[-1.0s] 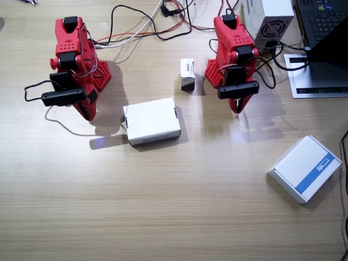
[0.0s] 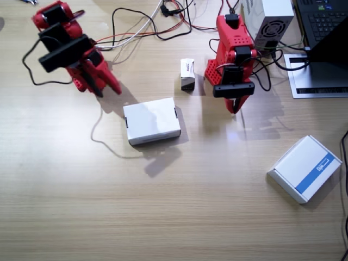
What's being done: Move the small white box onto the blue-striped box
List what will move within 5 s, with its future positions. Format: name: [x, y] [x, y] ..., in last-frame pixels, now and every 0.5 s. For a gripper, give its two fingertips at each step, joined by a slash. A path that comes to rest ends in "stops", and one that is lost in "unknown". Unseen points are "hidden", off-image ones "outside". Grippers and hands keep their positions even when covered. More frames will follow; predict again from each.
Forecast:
small white box: [188, 74] [188, 74] [188, 74] [188, 74] [176, 91] [162, 108] [160, 113] [160, 113] [160, 113] [183, 118] [227, 130]
robot's left gripper: [235, 115]/[235, 115] [234, 116]/[234, 116] [234, 116]/[234, 116] [234, 116]/[234, 116] [234, 116]/[234, 116] [234, 116]/[234, 116] [231, 116]/[223, 117] [202, 106]/[181, 104] [173, 112]/[152, 110] [169, 121]/[158, 120] [216, 144]/[202, 147]
robot's right gripper: [103, 99]/[118, 97] [164, 68]/[186, 60] [174, 76]/[194, 70] [182, 81]/[195, 78] [182, 70]/[191, 67] [157, 111]/[167, 111] [155, 113]/[177, 115] [106, 102]/[129, 106] [85, 108]/[105, 115] [84, 109]/[105, 117] [86, 111]/[107, 117]

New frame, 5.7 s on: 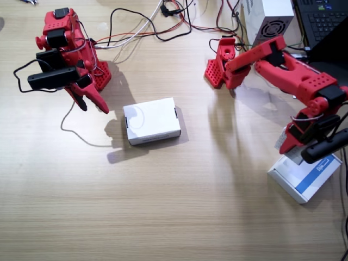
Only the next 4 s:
small white box: [292, 146] [301, 149] [309, 152] [315, 154] stops
robot's left gripper: [298, 144]/[287, 153] [312, 143]/[302, 153] [324, 149]/[313, 161] [339, 134]/[326, 147] [249, 100]/[249, 100] [241, 108]/[241, 108] [235, 115]/[235, 115] stops
robot's right gripper: [86, 111]/[107, 118] [87, 110]/[107, 117] [88, 110]/[109, 117] [90, 110]/[112, 115] [79, 118]/[80, 118] [76, 118]/[76, 118] stops

